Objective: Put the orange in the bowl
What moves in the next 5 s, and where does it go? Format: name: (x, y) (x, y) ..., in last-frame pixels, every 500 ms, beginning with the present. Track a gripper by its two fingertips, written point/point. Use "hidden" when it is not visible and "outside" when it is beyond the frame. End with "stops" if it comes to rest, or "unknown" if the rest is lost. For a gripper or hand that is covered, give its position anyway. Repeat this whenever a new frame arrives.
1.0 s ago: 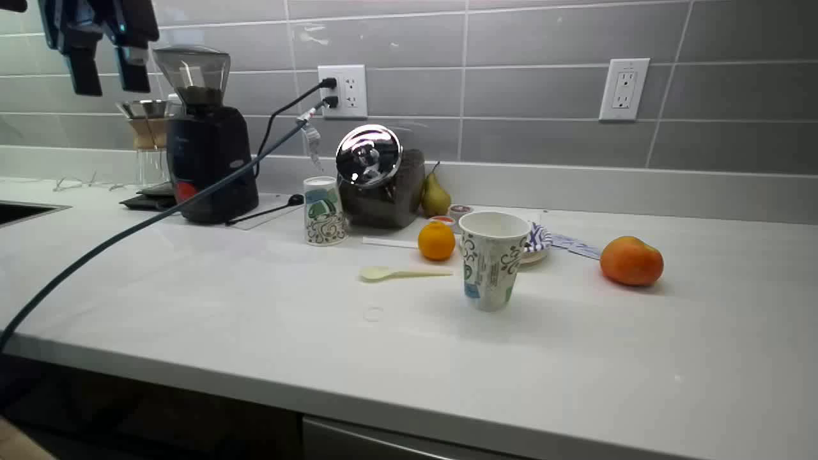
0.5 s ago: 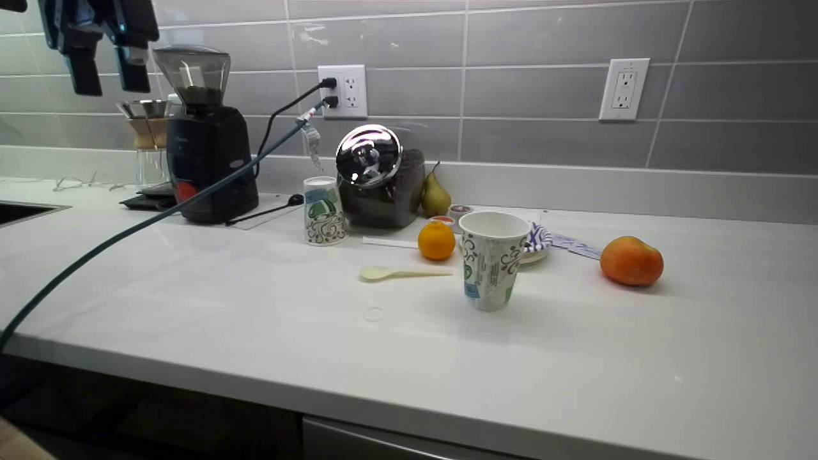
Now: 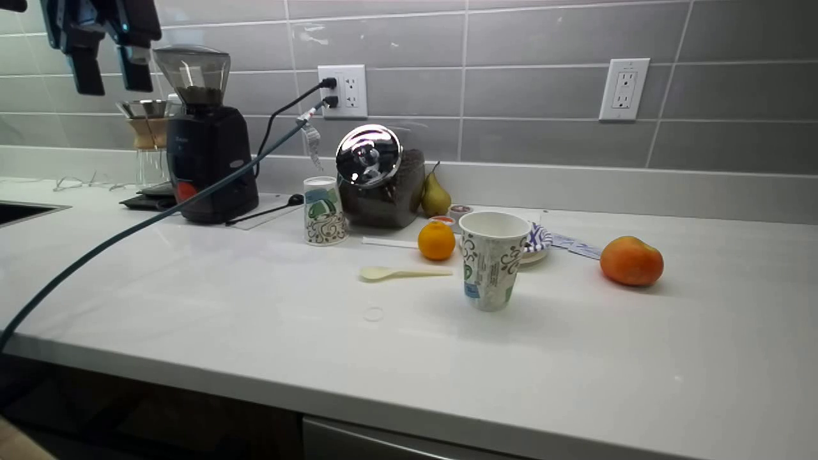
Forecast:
gripper: (138, 91)/(95, 94) (223, 63)/(176, 66) (345, 74)/(295, 71) (398, 143)/(353, 135) (406, 173)/(362, 164) (431, 185)/(384, 176) (442, 203)/(395, 192) (443, 214)/(397, 202) (451, 217)/(405, 203) (457, 232)/(413, 218) (454, 248)/(417, 235)

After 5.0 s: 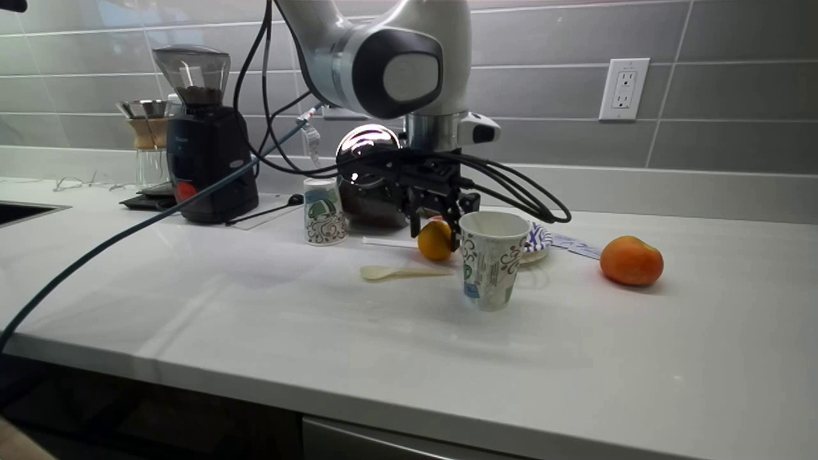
small orange: (436, 241) (431, 226) (434, 190) (453, 155) (469, 145) (499, 139) (506, 171) (516, 192) (515, 204) stops
gripper: (454, 248)/(417, 235) (443, 242)/(420, 234) (443, 196)/(420, 191) (466, 160)/(440, 158) (487, 145)/(460, 145) (514, 140)/(487, 141) (518, 176)/(493, 174) (529, 197)/(504, 194) (534, 195)/(499, 191) (525, 170)/(483, 166) (498, 141)/(455, 139)

